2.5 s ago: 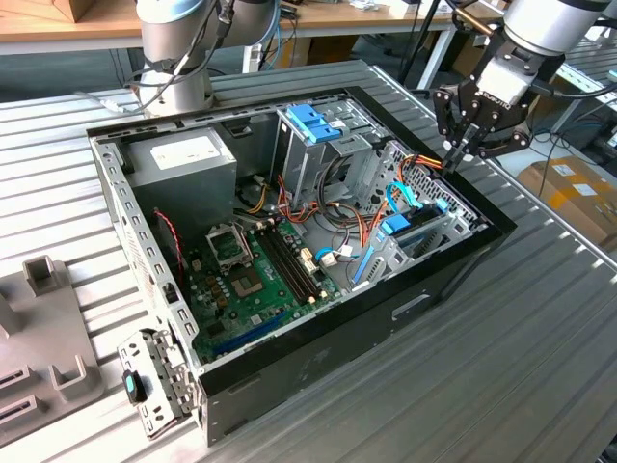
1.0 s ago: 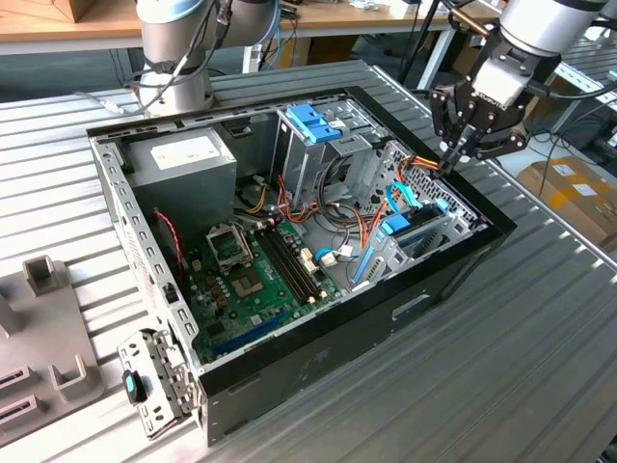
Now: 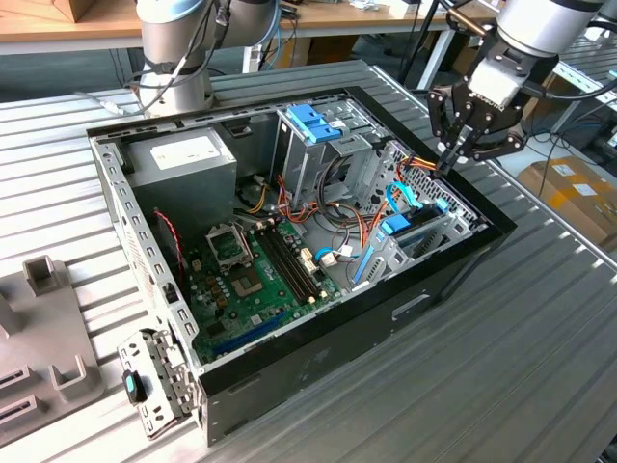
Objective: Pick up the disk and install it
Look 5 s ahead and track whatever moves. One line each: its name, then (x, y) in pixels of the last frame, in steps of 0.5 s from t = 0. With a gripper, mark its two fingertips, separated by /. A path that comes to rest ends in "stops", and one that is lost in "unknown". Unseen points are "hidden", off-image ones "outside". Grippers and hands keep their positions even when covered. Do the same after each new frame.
black SATA power connector with coloured wires: (437, 174) (436, 174) (434, 175) (431, 178) (428, 180) (427, 182) (426, 184) (426, 186) (425, 189) (424, 195) (425, 198)
gripper: (444, 164)/(448, 167) (445, 165)/(448, 168) (443, 166)/(446, 169) (435, 170)/(439, 173) (434, 172)/(438, 175) (434, 174)/(437, 177) (433, 174)/(436, 178) (432, 176)/(435, 179) (435, 179)/(438, 182) (434, 186)/(437, 189) (434, 189)/(437, 192)

